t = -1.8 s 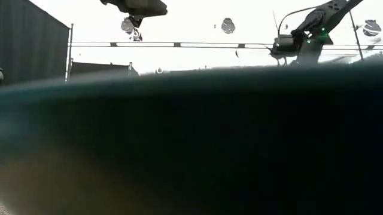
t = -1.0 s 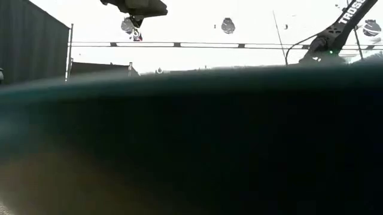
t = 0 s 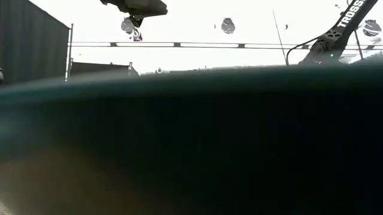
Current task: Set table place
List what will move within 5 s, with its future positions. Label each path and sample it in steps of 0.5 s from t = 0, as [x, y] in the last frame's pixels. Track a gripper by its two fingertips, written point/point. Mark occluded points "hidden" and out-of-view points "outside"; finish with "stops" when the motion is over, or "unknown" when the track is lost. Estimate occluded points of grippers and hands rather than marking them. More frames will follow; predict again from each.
right gripper: [317, 110]/[320, 109] [327, 104]/[331, 102] [335, 99]/[340, 97] outside outside outside outside outside outside outside outside

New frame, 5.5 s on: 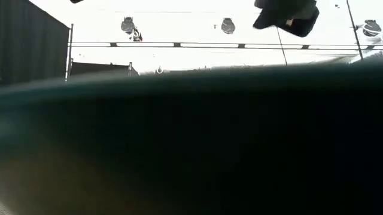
right gripper: [254, 26]/[256, 4] [221, 11]/[223, 2] [185, 0]/[187, 0] [136, 0]/[136, 0] [105, 2]/[102, 0] [101, 8]/[97, 0] [105, 18]/[98, 0] [109, 26]/[101, 0] [111, 29]/[102, 3] [112, 27]/[103, 1] [112, 25]/[104, 0]

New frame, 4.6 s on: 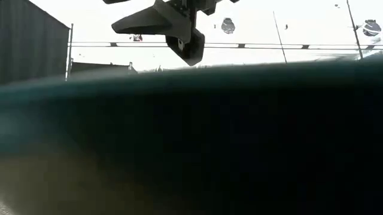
translucent purple cup: hidden hidden hidden hidden [25, 63] [76, 72] [116, 78] [120, 76] [126, 78] [132, 82] [131, 82]
left gripper: outside outside outside outside [31, 54]/[39, 56] [78, 67]/[85, 67] [116, 75]/[121, 74] [123, 73]/[127, 71] [129, 74]/[133, 73] [133, 78]/[138, 75] [136, 63]/[139, 59]
right gripper: [112, 27]/[104, 0] [112, 25]/[104, 0] [111, 23]/[105, 0] [116, 26]/[107, 0] [175, 10]/[171, 0] [215, 24]/[213, 18] [234, 37]/[232, 30] [231, 37]/[229, 26] [230, 36]/[228, 23] [227, 37]/[224, 25] [209, 42]/[206, 31]

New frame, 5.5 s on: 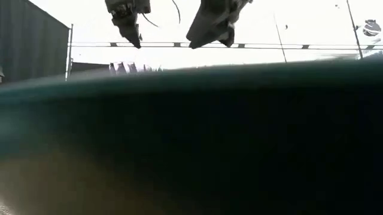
translucent purple cup: [130, 82] [130, 82] [130, 82] [130, 82] [131, 82] [139, 76] [197, 56] [242, 49] [265, 65] [284, 78] [283, 79]
left gripper: [139, 48]/[141, 42] [126, 63]/[130, 60] [119, 73]/[123, 72] [119, 74]/[124, 73] [120, 74]/[124, 73] [117, 73]/[121, 72] [120, 73]/[124, 72] [124, 73]/[128, 72] [129, 73]/[133, 71] [134, 72]/[137, 70] [134, 70]/[137, 68]
right gripper: [191, 47]/[187, 37] [173, 61]/[169, 52] [159, 70]/[154, 64] [153, 72]/[147, 66] [148, 73]/[144, 67] [150, 76]/[147, 72] [200, 56]/[197, 50] [241, 49]/[239, 44] [268, 65]/[265, 61] [289, 78]/[286, 74] [288, 78]/[283, 73]

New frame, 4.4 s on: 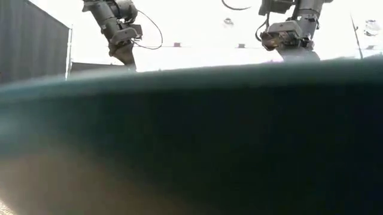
left gripper: [133, 72]/[136, 70] [134, 71]/[137, 68] [134, 70]/[138, 67] [139, 64]/[141, 62] [156, 36]/[154, 40] [165, 36]/[163, 41] [150, 33]/[149, 38] [137, 34]/[136, 39] [126, 38]/[125, 43] [117, 46]/[116, 51] [111, 50]/[111, 54]
right gripper: [289, 78]/[287, 75] [288, 78]/[284, 73] [283, 70]/[278, 64] [291, 43]/[288, 35] [323, 0]/[322, 0] [320, 0]/[320, 0] [306, 17]/[309, 13] [303, 19]/[306, 14] [301, 21]/[304, 16] [303, 27]/[306, 23] [306, 36]/[309, 32]

